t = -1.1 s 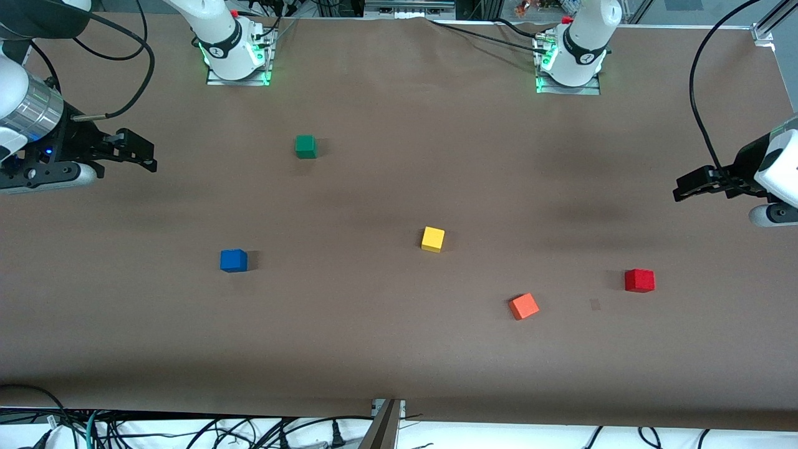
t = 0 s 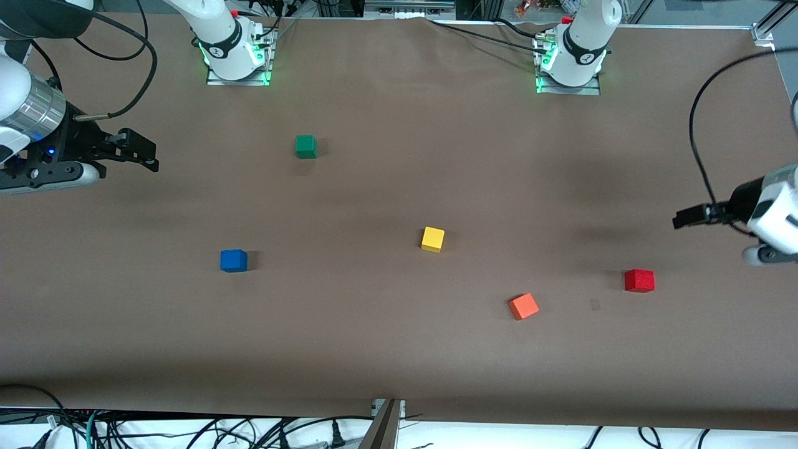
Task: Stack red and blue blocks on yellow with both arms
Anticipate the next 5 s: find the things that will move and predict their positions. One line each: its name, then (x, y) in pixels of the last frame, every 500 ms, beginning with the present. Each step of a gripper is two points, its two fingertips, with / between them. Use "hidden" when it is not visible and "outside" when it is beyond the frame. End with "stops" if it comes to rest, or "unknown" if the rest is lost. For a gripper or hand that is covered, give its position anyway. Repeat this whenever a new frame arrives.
red block: (640, 281) (640, 281) (640, 281) (640, 281) (640, 283) (616, 290) (530, 275) (456, 245) (444, 239) (438, 236) (433, 233)
robot's left gripper: (674, 225)/(718, 221) (651, 270)/(688, 270) (634, 285)/(669, 287) (621, 280)/(654, 283) (629, 281)/(649, 282) (618, 292)/(639, 294) (515, 281)/(537, 285) (432, 239)/(452, 244) (429, 236)/(449, 241) (426, 233)/(445, 238) (420, 229)/(439, 234)
robot's right gripper: (107, 174)/(155, 168) (107, 174)/(155, 168) (107, 174)/(155, 168) (107, 176)/(155, 170) (117, 186)/(164, 180) (122, 192)/(168, 186) (137, 204)/(180, 200) (172, 238)/(210, 234) (212, 262)/(244, 259) (224, 261)/(247, 259) (223, 266)/(242, 264)

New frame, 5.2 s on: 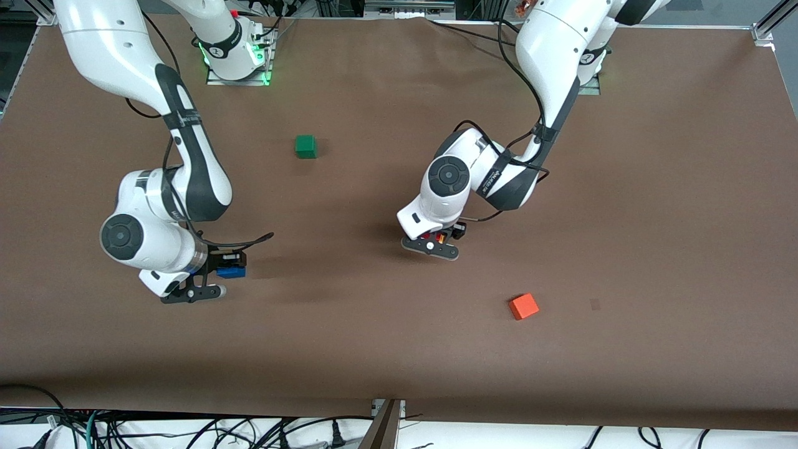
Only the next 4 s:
blue block: (231, 266) (274, 261) (352, 244) hidden hidden hidden hidden hidden (431, 227)
robot's left gripper: (420, 230)/(443, 236) (436, 238)/(474, 243) (578, 276)/(623, 268) (710, 266)/(751, 245) (699, 231)/(746, 221) (688, 209)/(738, 209) (679, 191)/(727, 190) (680, 194)/(729, 194) (687, 196)/(736, 195)
robot's right gripper: (220, 266)/(241, 264) (256, 263)/(277, 263) (345, 238)/(366, 243) (410, 224)/(431, 228) (420, 224)/(441, 228) (421, 223)/(442, 227) (409, 222)/(444, 229) (340, 234)/(379, 245) (198, 215)/(241, 222)

